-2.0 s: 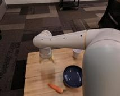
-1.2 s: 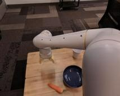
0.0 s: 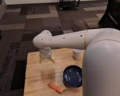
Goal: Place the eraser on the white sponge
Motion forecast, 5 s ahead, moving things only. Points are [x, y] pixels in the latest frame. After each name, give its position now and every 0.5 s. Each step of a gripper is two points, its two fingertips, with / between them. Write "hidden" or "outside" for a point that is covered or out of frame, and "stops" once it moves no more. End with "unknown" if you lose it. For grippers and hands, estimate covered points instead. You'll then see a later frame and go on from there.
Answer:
robot's right gripper: [42, 62]/[54, 61] [42, 62]/[54, 61] [42, 62]/[54, 61] [44, 62]/[55, 61] [56, 62]/[67, 63] [77, 63]/[90, 64] [76, 62]/[89, 64] [77, 65]/[89, 66] [83, 67]/[93, 62] [83, 73]/[87, 64] [82, 73]/[87, 64]

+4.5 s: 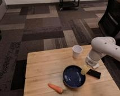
black eraser: [93, 73] [93, 73] [93, 73] [93, 73] [93, 73] [93, 73] [93, 73] [93, 73] [94, 73] [95, 70] [97, 64]
robot's right gripper: [83, 73]/[87, 64] [82, 73]/[87, 64] [87, 72]/[90, 63] [95, 72]/[97, 62] [94, 73]/[95, 62] [90, 74]/[90, 63] [88, 75]/[88, 65] [89, 75]/[89, 66] [89, 72]/[89, 71] [92, 63]/[92, 62] [92, 62]/[93, 61]

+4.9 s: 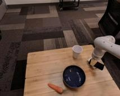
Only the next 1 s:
black eraser: [96, 64] [97, 63] [96, 61]
robot's right gripper: [92, 61]/[92, 61] [93, 60]/[93, 59] [91, 58]/[91, 58]

